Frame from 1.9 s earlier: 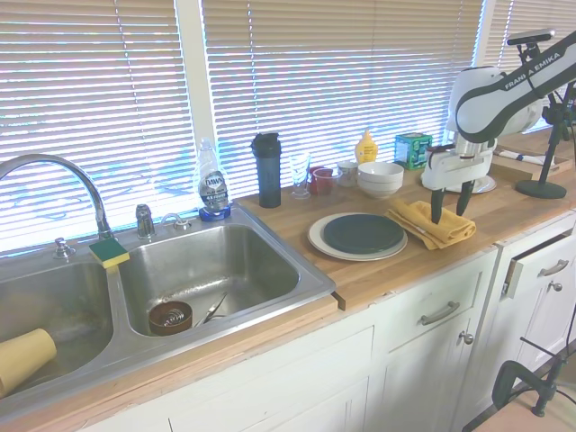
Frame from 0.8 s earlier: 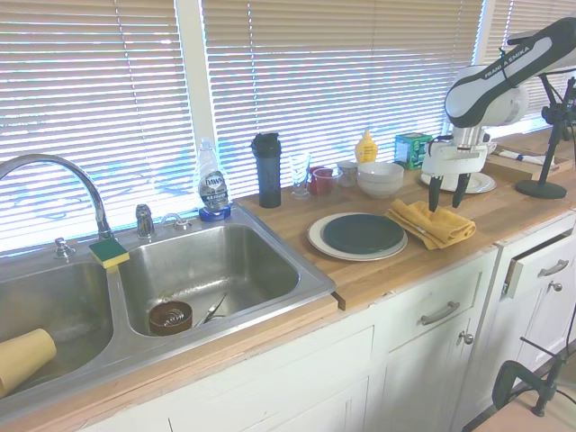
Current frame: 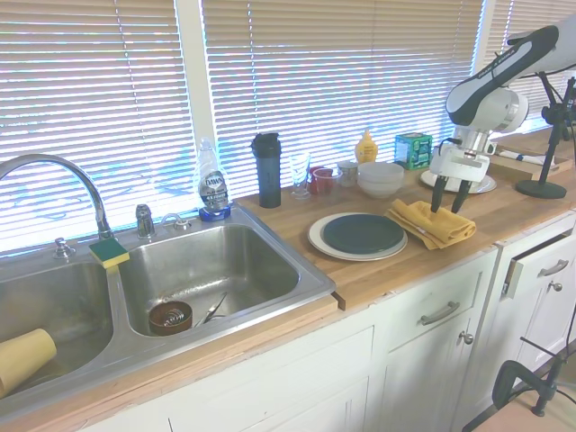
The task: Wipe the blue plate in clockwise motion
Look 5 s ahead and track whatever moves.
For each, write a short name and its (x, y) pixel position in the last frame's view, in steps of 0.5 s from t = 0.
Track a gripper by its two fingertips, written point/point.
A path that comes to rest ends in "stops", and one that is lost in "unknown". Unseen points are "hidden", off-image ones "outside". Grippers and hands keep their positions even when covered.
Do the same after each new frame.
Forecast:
yellow cloth: (431, 224) (431, 224) (430, 224) (429, 225) (427, 225) (425, 226) (424, 225) (426, 223) (433, 211) (424, 190) (404, 183)
robot gripper: (434, 212)/(454, 213) (430, 218)/(453, 218) (423, 217)/(446, 218) (422, 218)/(443, 218) (421, 220)/(441, 219) (420, 221)/(438, 220) (425, 225)/(436, 222) (429, 222)/(436, 219) (434, 202)/(442, 199) (425, 176)/(434, 174) (405, 169)/(413, 167)

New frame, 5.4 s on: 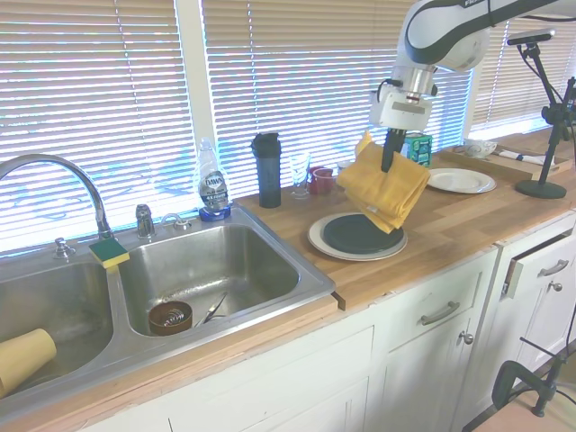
yellow cloth: (383, 185) (373, 198) (362, 211) (352, 224) (359, 227) (367, 229) (368, 235) (356, 236) (353, 228) (354, 225) (363, 216)
robot gripper: (384, 172)/(392, 169) (374, 190)/(383, 187) (364, 208)/(373, 205) (355, 226)/(363, 222) (364, 227)/(372, 224) (373, 229)/(381, 225) (373, 234)/(381, 230) (361, 236)/(369, 231) (358, 230)/(366, 226) (360, 227)/(368, 223) (367, 211)/(375, 207)

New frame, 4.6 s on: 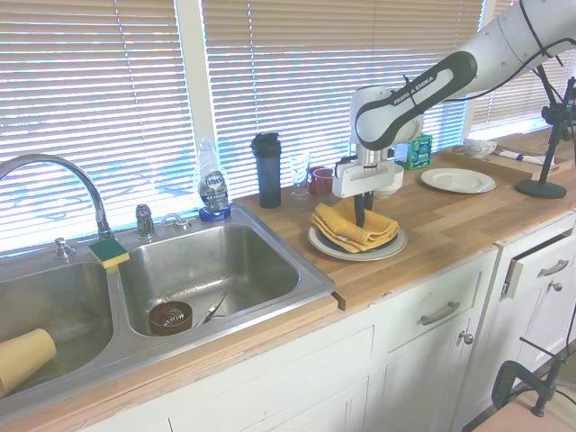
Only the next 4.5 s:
yellow cloth: (355, 225) (365, 213) (390, 187) (414, 192) (423, 201) (420, 212) (422, 217) stops
robot gripper: (360, 227)/(368, 223) (369, 207)/(377, 203) (392, 176)/(400, 174) (415, 180)/(423, 178) (423, 192)/(431, 189) (422, 209)/(429, 206) (424, 217)/(432, 214) (426, 217)/(435, 214) (424, 216)/(438, 212) (427, 207)/(447, 206)

